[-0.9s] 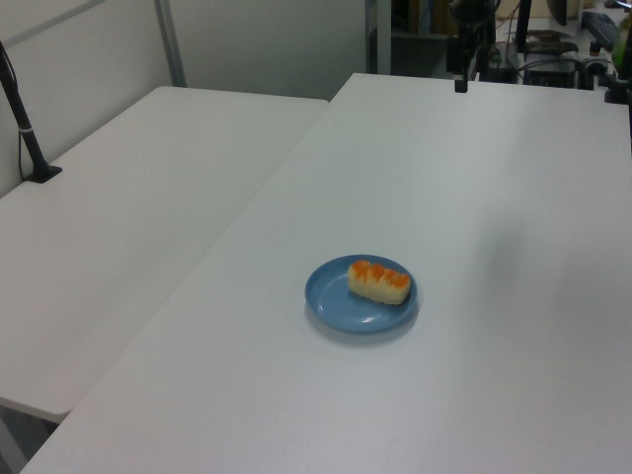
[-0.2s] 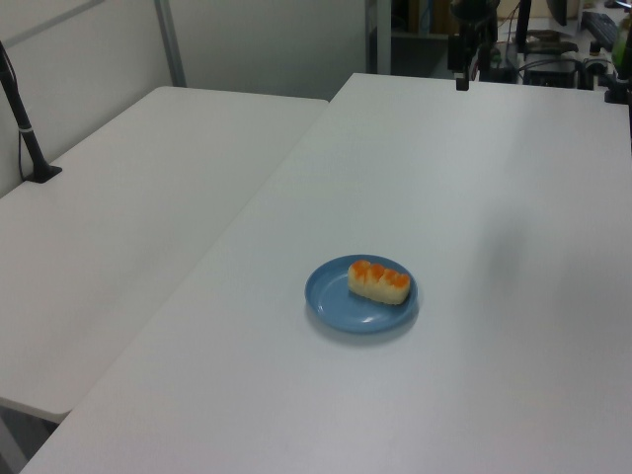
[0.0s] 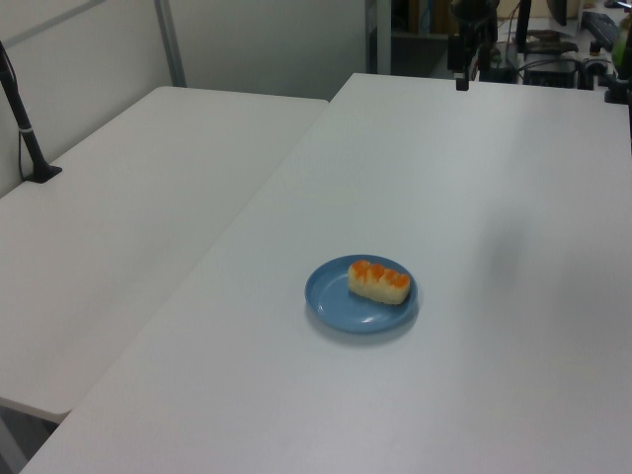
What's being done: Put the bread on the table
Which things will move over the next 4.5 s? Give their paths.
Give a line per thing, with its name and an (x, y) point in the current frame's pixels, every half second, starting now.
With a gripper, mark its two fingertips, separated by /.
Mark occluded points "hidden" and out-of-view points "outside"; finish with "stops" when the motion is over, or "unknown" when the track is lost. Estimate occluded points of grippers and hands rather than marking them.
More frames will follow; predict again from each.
orange-topped bread roll: (379, 282) (379, 282) (379, 282) (379, 282) (377, 279) (387, 251) (452, 191) (486, 246) (496, 286) (495, 297)
gripper: (484, 73)/(464, 92) (457, 99)/(438, 118) (405, 191)/(381, 215) (387, 258)/(362, 286) (386, 274)/(367, 295) (378, 249)/(370, 257) (454, 184)/(450, 193) (502, 231)/(503, 242) (495, 292)/(492, 308) (490, 264)/(485, 297)

